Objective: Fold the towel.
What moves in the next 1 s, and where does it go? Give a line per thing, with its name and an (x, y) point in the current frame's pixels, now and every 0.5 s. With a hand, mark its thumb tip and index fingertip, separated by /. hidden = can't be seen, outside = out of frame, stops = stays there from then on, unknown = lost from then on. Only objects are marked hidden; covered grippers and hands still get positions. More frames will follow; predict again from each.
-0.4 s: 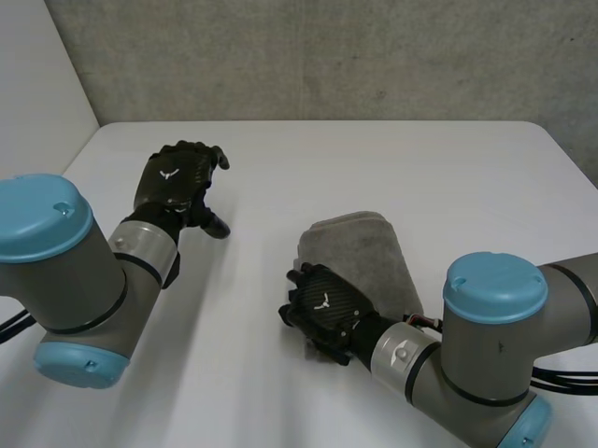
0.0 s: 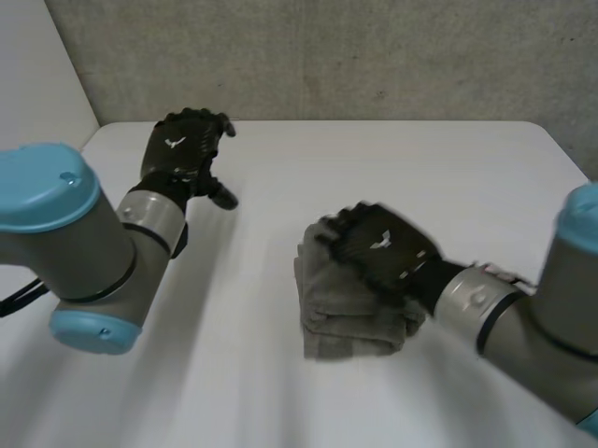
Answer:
left robot hand: (232, 203)/(232, 133) (320, 290)/(332, 221) (302, 329)/(302, 259)
right robot hand: (378, 295)/(319, 239) (415, 287)/(397, 211) (384, 315)/(360, 245)

